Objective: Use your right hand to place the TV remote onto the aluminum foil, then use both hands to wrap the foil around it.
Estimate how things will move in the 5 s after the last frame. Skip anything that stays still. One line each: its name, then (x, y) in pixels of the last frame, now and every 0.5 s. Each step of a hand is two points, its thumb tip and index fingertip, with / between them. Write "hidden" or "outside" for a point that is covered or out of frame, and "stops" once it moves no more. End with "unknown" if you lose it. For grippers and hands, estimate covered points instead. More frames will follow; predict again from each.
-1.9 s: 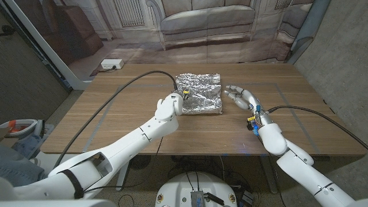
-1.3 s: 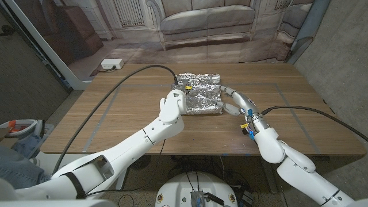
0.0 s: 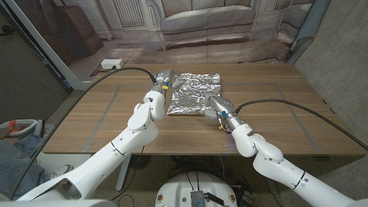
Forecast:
aluminum foil sheet: (196, 94) (196, 94) (197, 94) (198, 93) (200, 93) (204, 93) (206, 91) (206, 91) (206, 92) (205, 95) (206, 91)
left robot hand: (182, 83)/(181, 75) (180, 82)/(179, 74) (183, 91)/(181, 82) (186, 102)/(183, 94) (188, 111)/(186, 104) (190, 111)/(190, 103) (191, 107)/(189, 99) (191, 104)/(189, 98) (193, 101)/(189, 98) (194, 98)/(187, 96) (191, 95)/(186, 92)
right robot hand: (198, 112)/(203, 96) (195, 114)/(201, 99) (196, 113)/(203, 100) (199, 113)/(205, 101) (202, 113)/(207, 101) (206, 111)/(207, 100) (208, 110)/(207, 99) (210, 105)/(208, 97) (209, 102)/(209, 96) stops

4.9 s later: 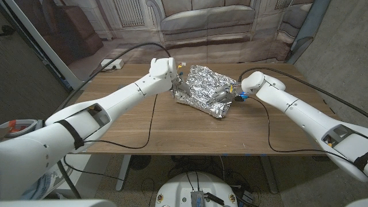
left robot hand: (191, 96)/(186, 93) (190, 90)/(185, 88) (188, 86)/(184, 83) (188, 85)/(184, 82) (190, 85)/(185, 82) (189, 90)/(187, 81) (193, 97)/(189, 84) (195, 100)/(191, 87) (195, 101)/(194, 89) (194, 103)/(193, 91) (194, 102)/(193, 93)

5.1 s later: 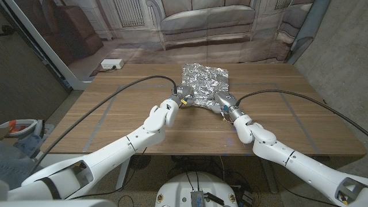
aluminum foil sheet: (205, 87) (207, 86) (206, 87) (209, 90) (208, 98) (204, 97) (208, 88) (205, 88) stops
left robot hand: (194, 102)/(193, 94) (191, 102)/(190, 94) (193, 98)/(189, 88) (195, 86)/(190, 88) (193, 94)/(190, 101) (188, 90)/(181, 99) (193, 87)/(189, 93) (195, 82)/(191, 82) (195, 78)/(191, 74) (197, 75)/(192, 70) (200, 71)/(195, 68)
right robot hand: (208, 107)/(212, 96) (206, 104)/(206, 96) (207, 103)/(209, 93) (210, 102)/(214, 92) (210, 109)/(211, 90) (209, 105)/(211, 95) (209, 103)/(212, 93) (208, 101)/(210, 94) (212, 96)/(213, 88) (217, 86)/(218, 79) (224, 76)/(225, 70)

